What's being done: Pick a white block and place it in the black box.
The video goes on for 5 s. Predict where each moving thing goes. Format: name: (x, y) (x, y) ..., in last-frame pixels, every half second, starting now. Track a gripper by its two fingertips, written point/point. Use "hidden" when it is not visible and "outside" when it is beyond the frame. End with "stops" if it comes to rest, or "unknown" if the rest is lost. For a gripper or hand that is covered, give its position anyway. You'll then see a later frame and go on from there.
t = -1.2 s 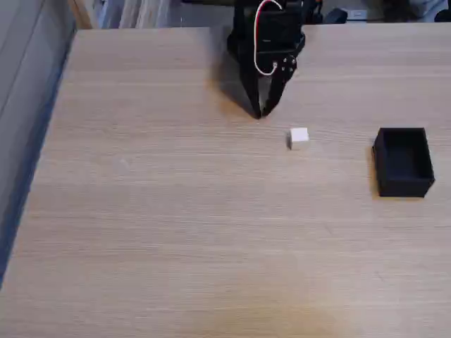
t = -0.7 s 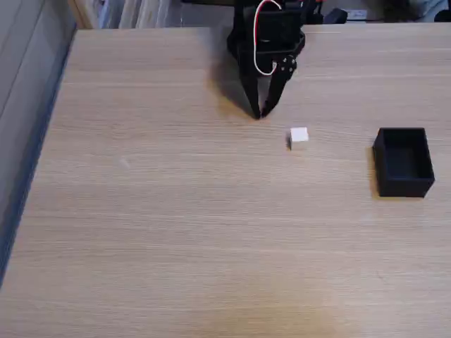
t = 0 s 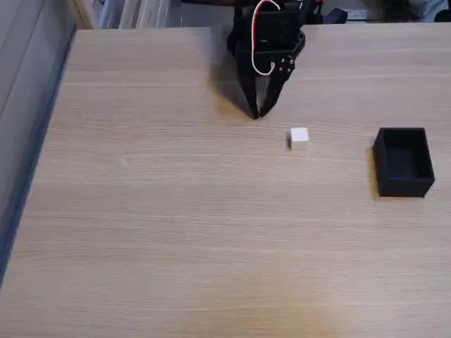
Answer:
gripper: (260, 114)/(260, 114) (259, 114)/(259, 114) (258, 114)/(258, 114) (262, 114)/(262, 114) (281, 103)/(305, 101) (280, 119)/(313, 116) (282, 124)/(314, 121) (286, 131)/(318, 129) (286, 137)/(318, 136) (288, 144)/(318, 144) (288, 143)/(300, 142)

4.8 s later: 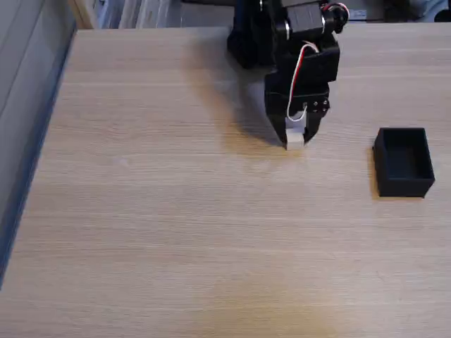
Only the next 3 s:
white block: (295, 139) (311, 129) (364, 114) (406, 111) (416, 126) (406, 171) (409, 174)
gripper: (288, 145)/(302, 144) (293, 140)/(305, 138) (365, 113)/(378, 109) (400, 121)/(414, 117) (411, 122)/(425, 117) (407, 122)/(428, 116) (329, 118)/(329, 118)

